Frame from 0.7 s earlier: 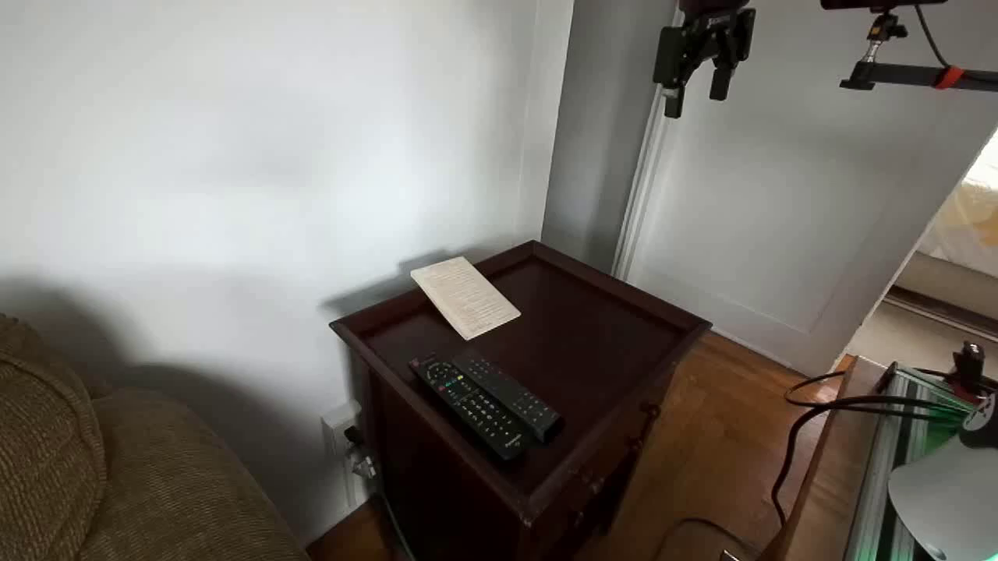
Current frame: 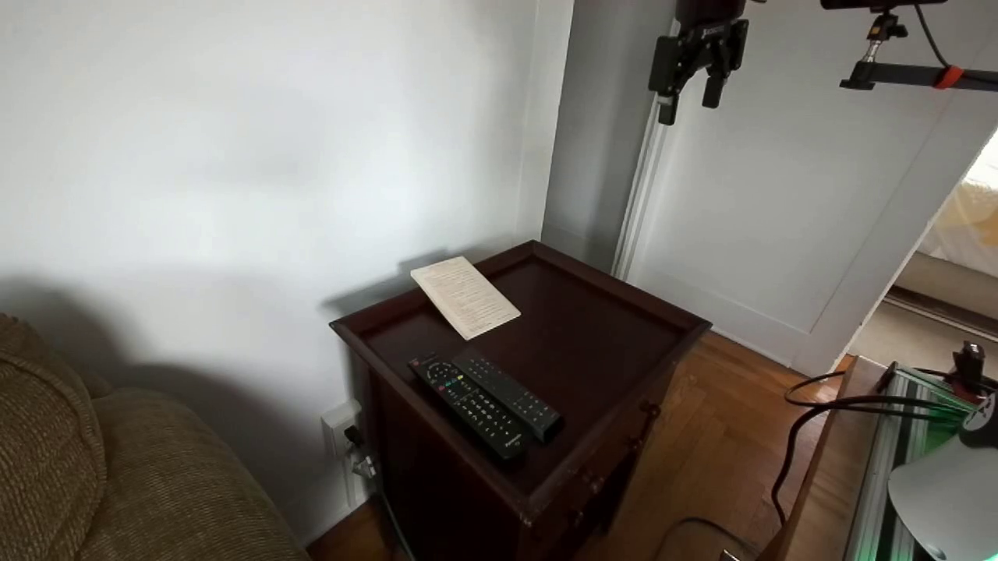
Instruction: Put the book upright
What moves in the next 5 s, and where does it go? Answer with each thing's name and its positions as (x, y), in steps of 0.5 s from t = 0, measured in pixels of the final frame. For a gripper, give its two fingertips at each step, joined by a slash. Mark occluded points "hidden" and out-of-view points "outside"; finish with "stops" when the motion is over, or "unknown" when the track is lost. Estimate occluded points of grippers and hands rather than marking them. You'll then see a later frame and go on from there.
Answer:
gripper: (709, 107)/(669, 123) (648, 170)/(618, 177) (599, 194)/(572, 183) (591, 212)/(564, 200) (568, 234)/(543, 219) (541, 255)/(517, 243) (520, 270)/(496, 260) (502, 286)/(480, 278) (495, 286)/(474, 276) (486, 288)/(468, 278) (477, 291)/(471, 288)

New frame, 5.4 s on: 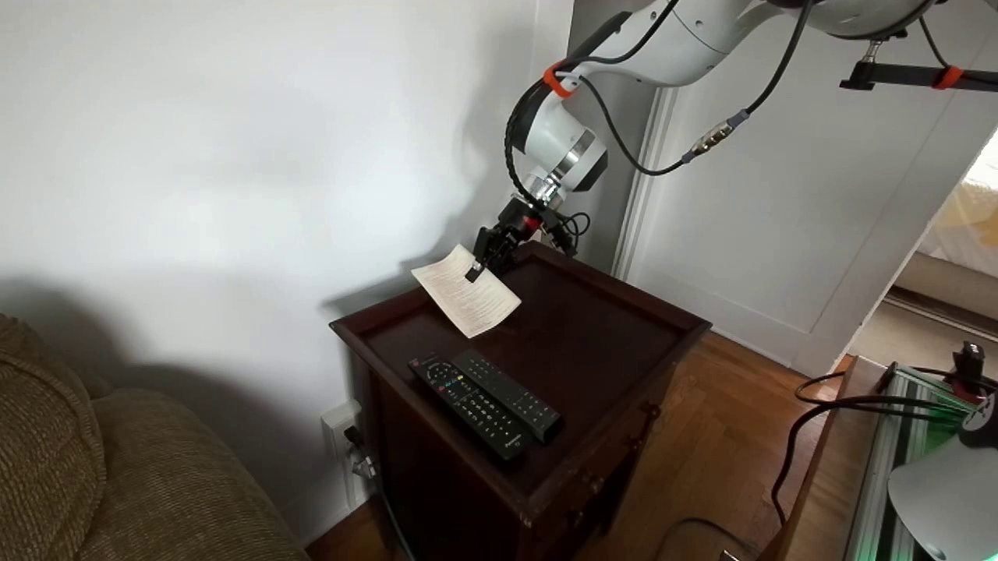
thin white book: (466, 291) (475, 272) (506, 270) (538, 269) (565, 270) (558, 281) (553, 294) (545, 305) (536, 310) stops
gripper: (474, 284)/(471, 282) (480, 259)/(477, 257) (492, 249)/(488, 248) (516, 252)/(512, 253) (566, 248)/(562, 251) (558, 260)/(555, 264) (540, 271)/(530, 280) (526, 248)/(497, 263) (529, 229)/(493, 235) (549, 216)/(511, 219) (567, 213)/(528, 217)

